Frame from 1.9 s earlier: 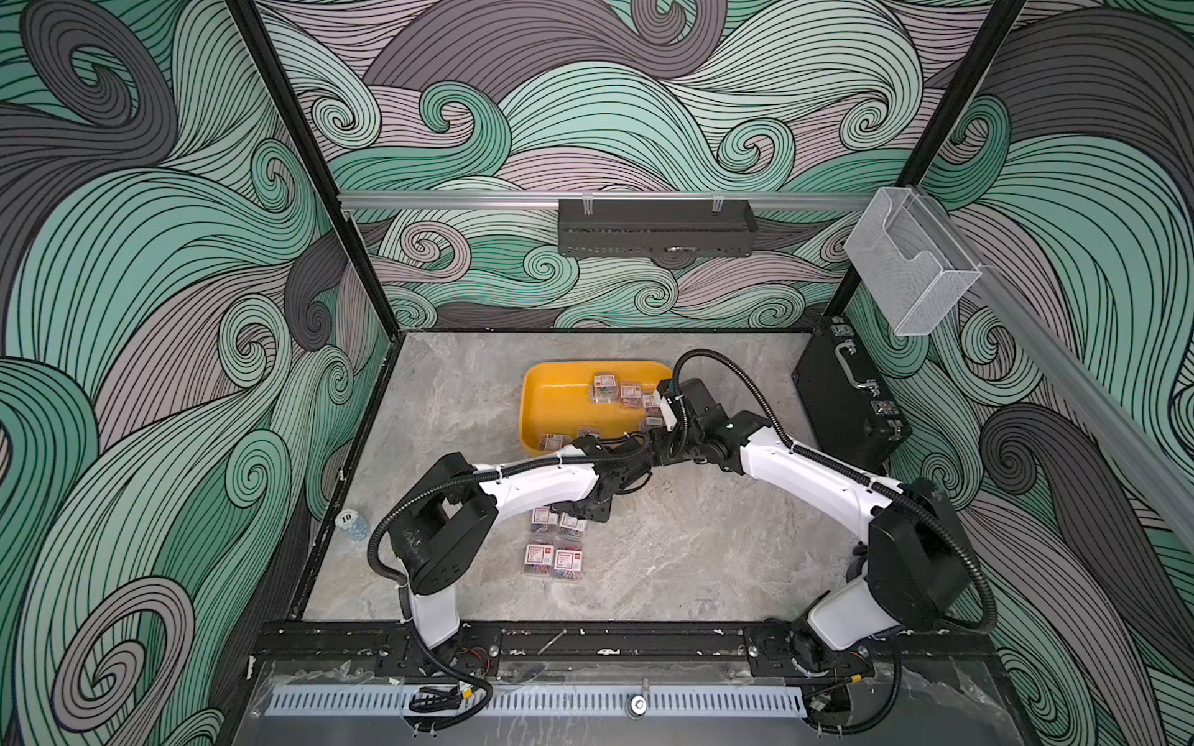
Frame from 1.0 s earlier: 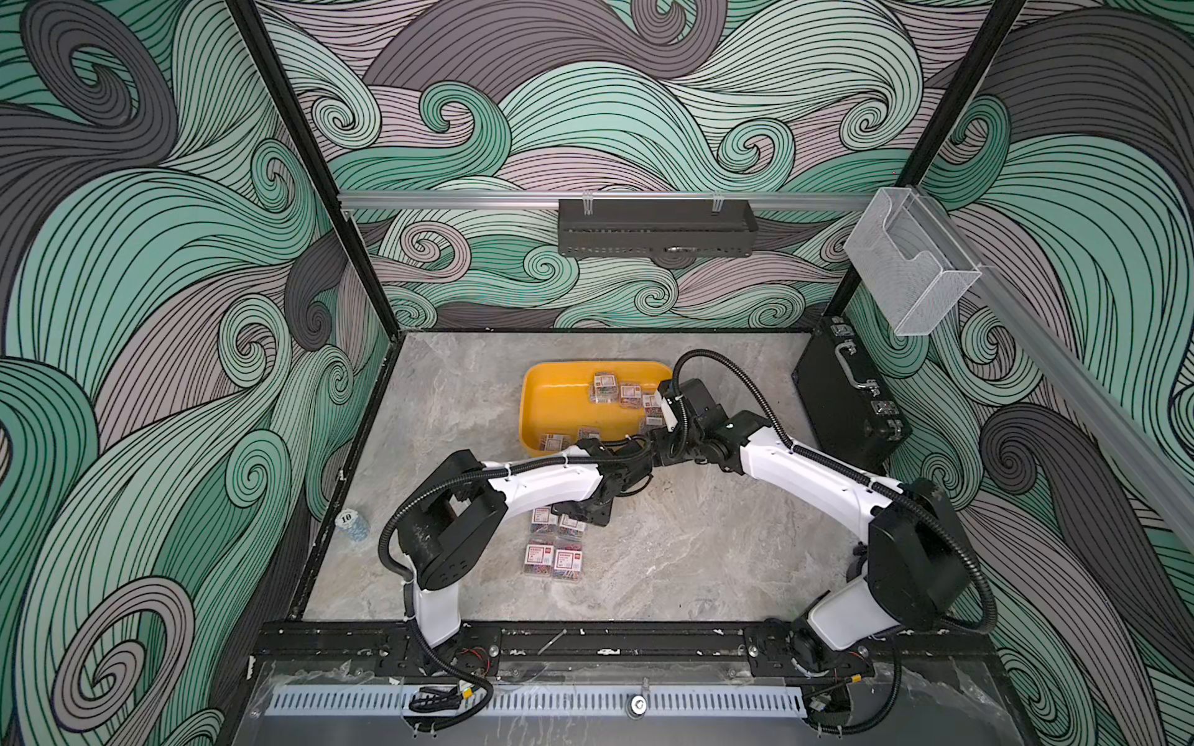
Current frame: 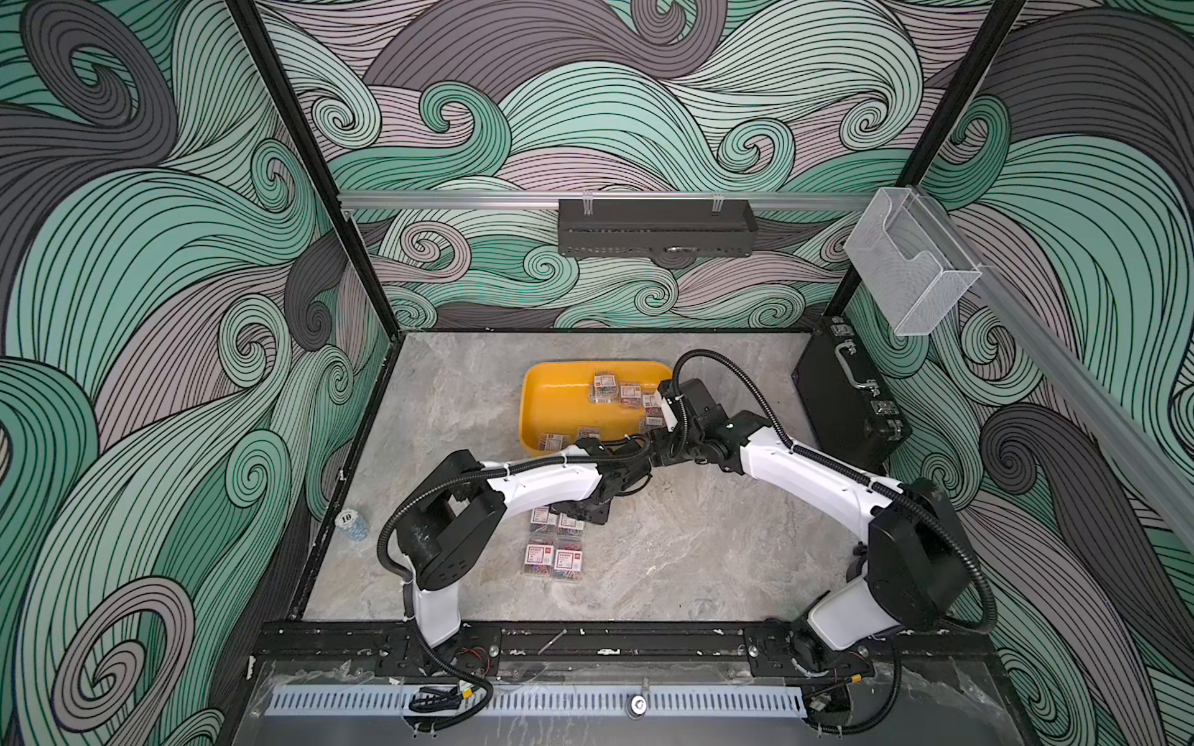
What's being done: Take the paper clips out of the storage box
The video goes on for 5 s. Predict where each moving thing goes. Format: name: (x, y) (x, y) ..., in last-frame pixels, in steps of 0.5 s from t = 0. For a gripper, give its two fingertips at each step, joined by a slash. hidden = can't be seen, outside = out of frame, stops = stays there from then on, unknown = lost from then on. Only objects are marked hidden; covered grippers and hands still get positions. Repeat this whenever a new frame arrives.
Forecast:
clear box of paper clips: (604, 382) (604, 382) (604, 382) (604, 382) (604, 382) hidden hidden hidden (567, 408) (567, 407) hidden
robot's left gripper: (557, 504)/(585, 511) (545, 455)/(576, 456) (513, 460)/(545, 458) (511, 462)/(543, 461) (510, 464)/(542, 464) (510, 463)/(542, 463) (508, 463)/(540, 462) (507, 463)/(540, 462) (510, 465)/(542, 464) (517, 465)/(548, 465) (533, 438)/(564, 439)
robot's right gripper: (646, 448)/(676, 441) (642, 435)/(672, 428) (615, 411)/(644, 405) (594, 394)/(624, 389) (595, 388)/(620, 385) (593, 392)/(613, 387) (555, 414)/(577, 405) (557, 423)/(581, 409) (577, 424)/(601, 410) (583, 403)/(610, 397) (602, 405)/(630, 399)

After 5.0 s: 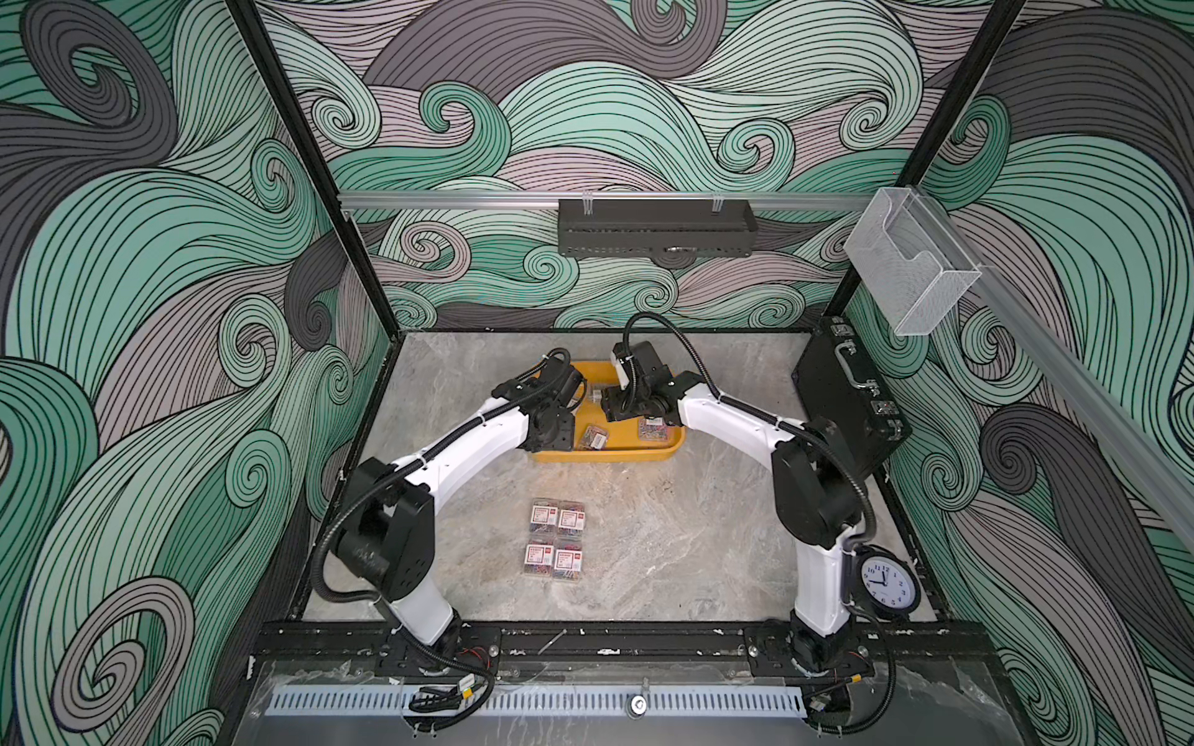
robot's left gripper: (533, 438)/(564, 439) (547, 412)/(574, 415) (549, 404)/(577, 409) (553, 401)/(580, 408) (555, 404)/(577, 410) (557, 405)/(576, 410) (554, 395)/(573, 398) (547, 395)/(568, 398) (550, 460)/(573, 462) (572, 505)/(596, 506) (587, 517)/(610, 518)
robot's right gripper: (602, 405)/(630, 399) (638, 432)/(666, 427) (649, 437)/(678, 433) (648, 437)/(677, 433) (649, 434)/(678, 431) stops

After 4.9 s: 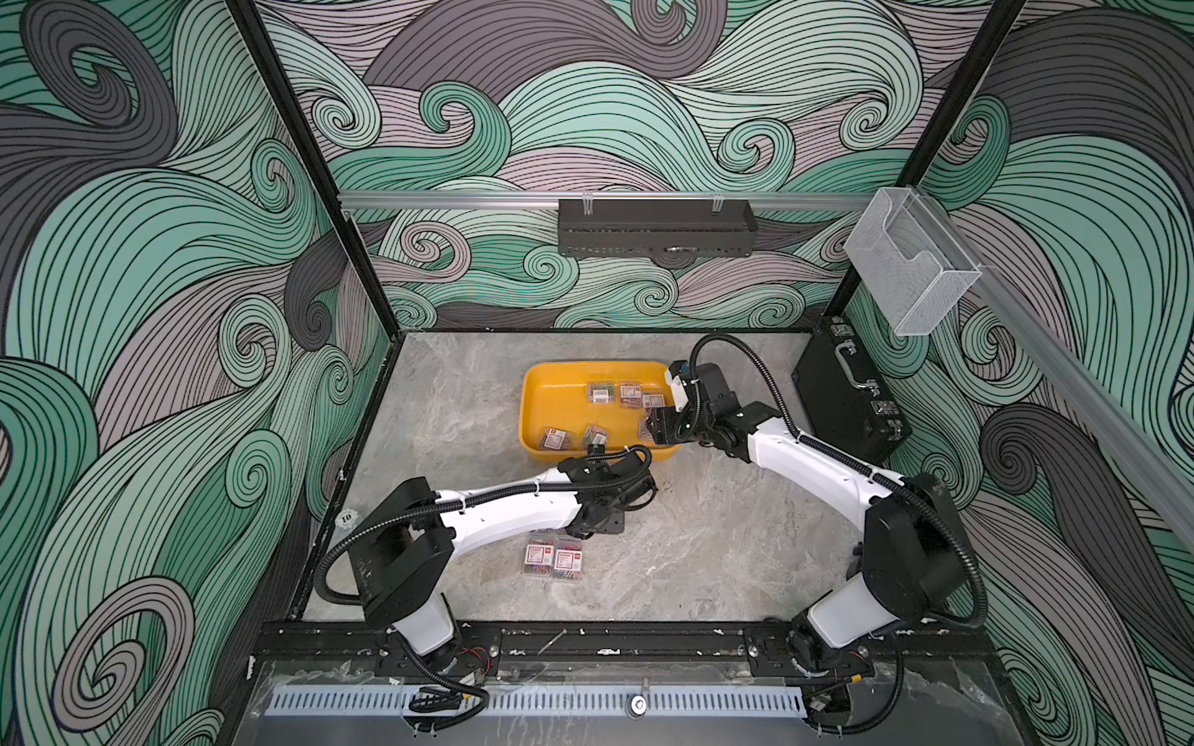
robot's left gripper: (585, 517)/(608, 518) (588, 519)/(611, 520) (588, 516)/(612, 517) (585, 519)/(611, 520) (584, 520)/(613, 520) (583, 520)/(613, 521) (580, 500)/(612, 502) (531, 471)/(565, 469) (518, 473)/(553, 471) stops
robot's right gripper: (648, 424)/(677, 421) (648, 426)/(678, 422) (648, 426)/(678, 422) (648, 426)/(678, 422) (648, 426)/(678, 422) (648, 426)/(678, 422) (649, 426)/(678, 422) (638, 406)/(667, 403) (623, 403)/(651, 399) (616, 398)/(642, 394) (610, 396)/(633, 390)

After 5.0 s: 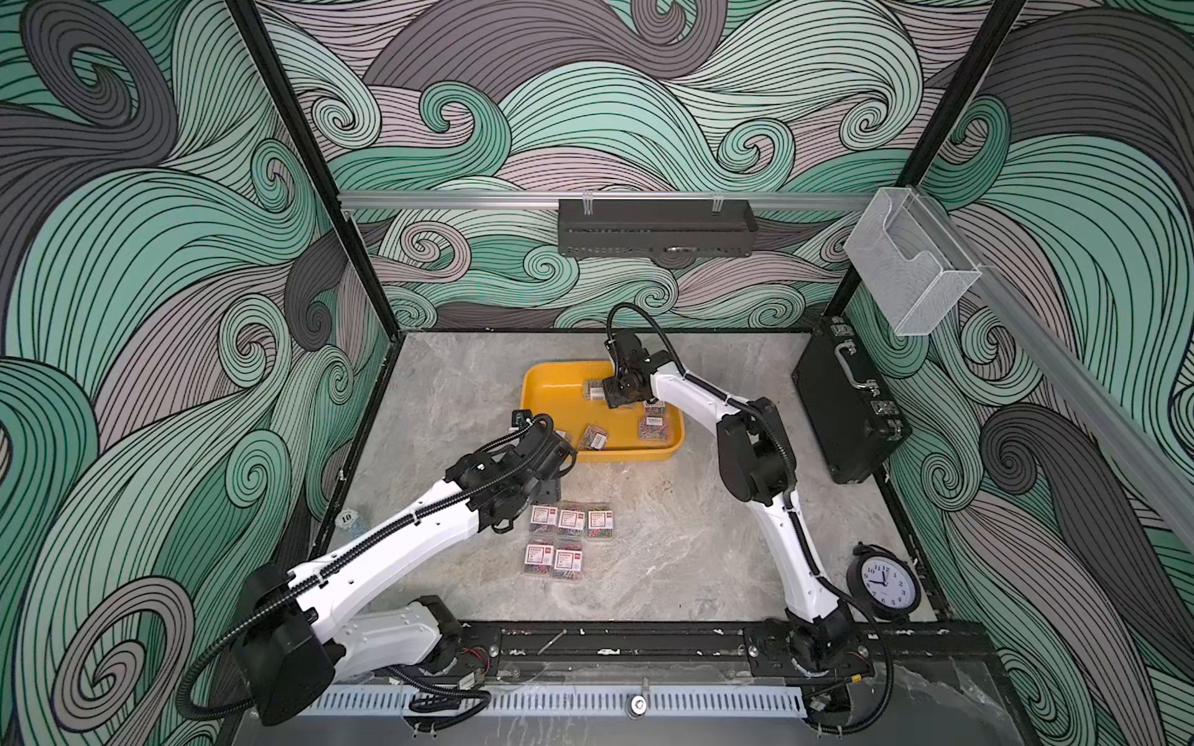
robot's right gripper: (610, 396)/(633, 390) (606, 405)/(632, 395) (609, 400)/(634, 393) (610, 398)/(631, 394) (615, 401)/(635, 396) (628, 391)/(651, 385) (648, 449)/(673, 444) (633, 513)/(658, 509) (619, 528)/(645, 525) stops

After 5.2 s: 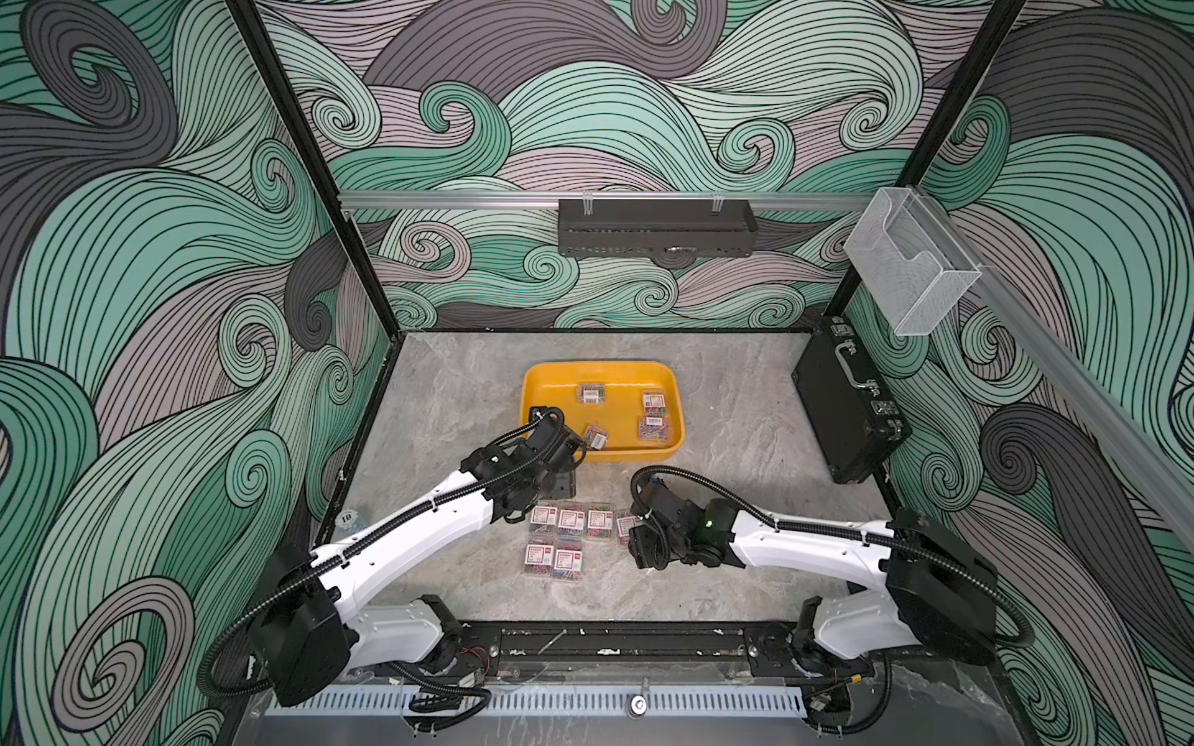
robot's left gripper: (535, 475)/(569, 474) (537, 476)/(571, 476) (538, 476)/(571, 476) (538, 477)/(571, 476) (539, 474)/(573, 474) (555, 440)/(589, 441) (560, 404)/(594, 406) (560, 381)/(596, 380) (566, 376)/(605, 374) (570, 393)/(604, 391) (577, 392)/(603, 391)
robot's right gripper: (631, 548)/(660, 541) (639, 559)/(660, 547) (634, 551)/(652, 538) (629, 546)/(643, 537) (628, 547)/(644, 536) (662, 516)/(685, 510) (680, 520)/(705, 516) stops

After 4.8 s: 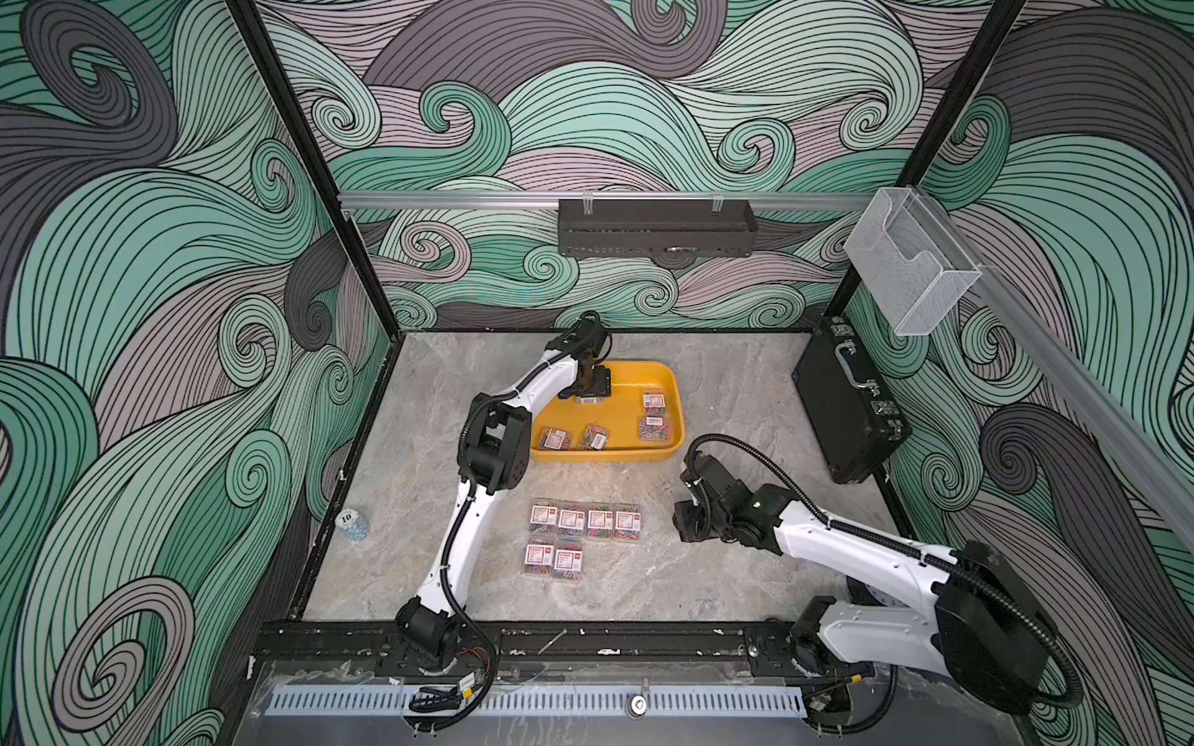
clear box of paper clips: (591, 394) (590, 394) (585, 368) (585, 350) (591, 345) (591, 347) (591, 349) (591, 355) (595, 368) (601, 402) (604, 421)
robot's left gripper: (573, 392)/(603, 390) (578, 393)/(603, 392) (581, 381)/(607, 375) (580, 350)/(599, 335) (589, 346)/(605, 328) (593, 350)/(608, 332) (594, 351)/(610, 333) (592, 354)/(610, 333) (562, 357)/(587, 337) (527, 404)/(557, 387) (519, 410)/(550, 393)
robot's right gripper: (674, 521)/(698, 518) (674, 516)/(699, 512) (653, 439)/(677, 433) (618, 384)/(644, 365) (598, 364)/(619, 340) (593, 353)/(608, 334) (593, 349)/(602, 336) (593, 350)/(602, 338) (595, 367)/(605, 356) (598, 405)/(613, 397) (594, 415)/(612, 405)

